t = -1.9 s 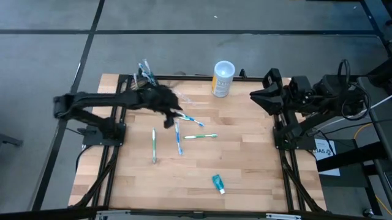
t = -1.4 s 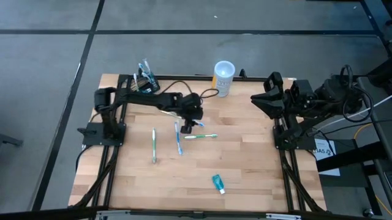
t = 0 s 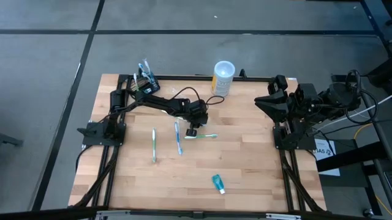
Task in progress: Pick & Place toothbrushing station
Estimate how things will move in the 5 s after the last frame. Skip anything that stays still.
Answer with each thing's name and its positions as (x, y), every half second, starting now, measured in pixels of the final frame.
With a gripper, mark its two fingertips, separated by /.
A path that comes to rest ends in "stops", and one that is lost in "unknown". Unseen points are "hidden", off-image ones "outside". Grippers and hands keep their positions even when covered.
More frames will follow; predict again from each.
blue toothbrush: hidden hidden (162, 67) (147, 66) (150, 65) (149, 69) (146, 75) hidden (152, 80) stops
robot's left gripper: (203, 123)/(202, 125) (210, 108)/(210, 108) (172, 58)/(172, 58) (149, 55)/(149, 55) (153, 54)/(153, 54) (151, 58)/(151, 58) (147, 65)/(147, 65) (156, 67)/(158, 68) (175, 94)/(176, 96) (173, 125)/(173, 129) (176, 147)/(172, 150)
robot's right gripper: (255, 104)/(255, 101) (255, 104)/(255, 101) (255, 105)/(255, 102) (256, 97)/(256, 94) (257, 92)/(257, 90) (257, 92)/(257, 89) (257, 92)/(257, 90) (258, 93)/(257, 91) (257, 96)/(257, 94) (256, 101)/(256, 98) (255, 102)/(255, 99)

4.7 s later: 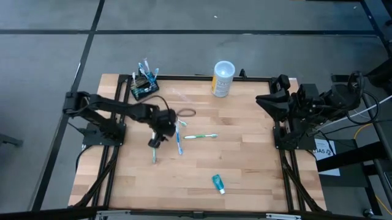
wrapped blue toothbrush: (178, 137) (178, 137) (178, 137) (178, 137) (177, 115) (177, 93) (160, 73) (152, 67) (151, 67) (151, 71) (149, 77)
robot's left gripper: (171, 136)/(169, 140) (180, 148)/(176, 151) (182, 148)/(178, 151) (181, 150)/(181, 150) (192, 145)/(192, 145) (195, 95)/(195, 95) (158, 63)/(158, 63) (151, 55)/(151, 55) (156, 59)/(156, 59) (155, 63)/(155, 63) (150, 71)/(150, 71)
robot's right gripper: (256, 101)/(256, 98) (253, 103)/(253, 100) (254, 106)/(254, 103) (256, 108)/(255, 105) (256, 108)/(255, 105) (256, 110)/(255, 106) (254, 107)/(254, 104) (255, 100)/(255, 97) stops

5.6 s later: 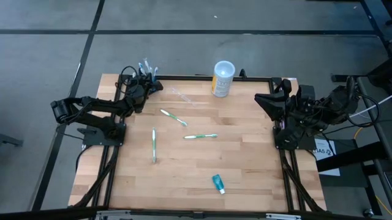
wrapped blue toothbrush: (149, 78) (155, 78) (158, 78) (158, 78) hidden hidden (151, 82) stops
robot's left gripper: (151, 73)/(151, 73) (158, 72)/(160, 73) (154, 73)/(158, 74) (159, 72)/(163, 74) (169, 68)/(173, 72) (168, 60)/(172, 64) (168, 96)/(170, 101) (171, 123)/(171, 128) (177, 127)/(177, 132) (202, 129)/(201, 133) (213, 135)/(212, 138)
robot's right gripper: (255, 98)/(255, 96) (255, 100)/(255, 98) (254, 102)/(254, 99) (254, 102)/(254, 100) (254, 103)/(254, 100) (255, 103)/(255, 100) (258, 100)/(259, 97) (258, 99)/(258, 96) (248, 114)/(249, 112) (249, 111)/(249, 109) (249, 111)/(249, 109)

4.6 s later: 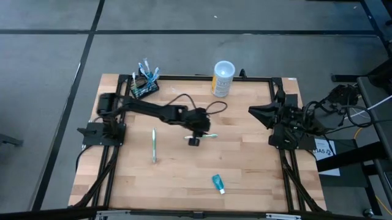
green toothbrush: (201, 136) (201, 136) (200, 136) (199, 134) (199, 133) (199, 132) (195, 125) (176, 99) (154, 77) (133, 75) (127, 70)
robot's left gripper: (208, 130)/(207, 133) (213, 136)/(213, 138) (215, 136)/(214, 137) (215, 133)/(215, 134) (214, 125)/(214, 130) (212, 127)/(212, 131) (213, 131)/(213, 131) (214, 103)/(215, 104) (162, 69)/(163, 69) (133, 65)/(134, 65) (124, 59)/(124, 59)
robot's right gripper: (249, 111)/(249, 109) (249, 111)/(249, 109) (249, 112)/(249, 109) (248, 112)/(249, 110) (249, 113)/(249, 111) (249, 113)/(249, 111) (249, 113)/(249, 111) (250, 116)/(250, 114) (256, 112)/(257, 109) (259, 106)/(260, 103) (260, 103)/(261, 101)

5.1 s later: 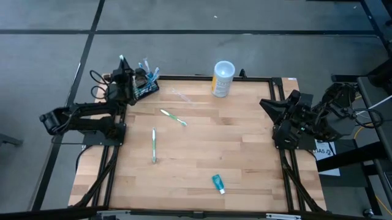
green toothbrush: (126, 68) (129, 67) (133, 75) (136, 80) (136, 84) stops
robot's left gripper: (123, 58)/(124, 58) (127, 57)/(128, 57) (132, 66)/(132, 66) (137, 71)/(138, 71) (139, 71)/(143, 71) (180, 109)/(181, 112) (181, 122)/(181, 126) (185, 124)/(184, 127) (186, 121)/(186, 123) (186, 117)/(186, 121) (186, 116)/(185, 120)
robot's right gripper: (260, 102)/(261, 100) (260, 103)/(261, 101) (260, 103)/(261, 102) (260, 103)/(261, 102) (259, 104)/(260, 102) (259, 104)/(260, 102) (257, 108)/(257, 106) (257, 113)/(258, 111) stops

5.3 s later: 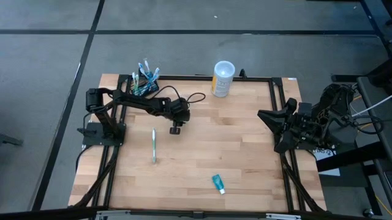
green toothbrush: hidden hidden hidden (167, 84) hidden hidden hidden hidden hidden (134, 81) (134, 81)
robot's left gripper: (186, 119)/(185, 123) (187, 122)/(187, 123) (193, 110)/(193, 110) (164, 64)/(164, 64) (130, 52)/(131, 52) (125, 49)/(126, 49) (128, 50)/(128, 50) (127, 60)/(128, 60) (149, 72)/(153, 72) (166, 103)/(169, 105) (188, 131)/(188, 136)
robot's right gripper: (258, 114)/(259, 112) (258, 113)/(259, 111) (258, 113)/(259, 111) (257, 115)/(258, 113) (257, 115)/(258, 113) (258, 111)/(259, 109) (259, 108)/(260, 106) (260, 106)/(261, 105) (259, 108)/(260, 107) (256, 113)/(256, 111) (252, 119)/(252, 117)

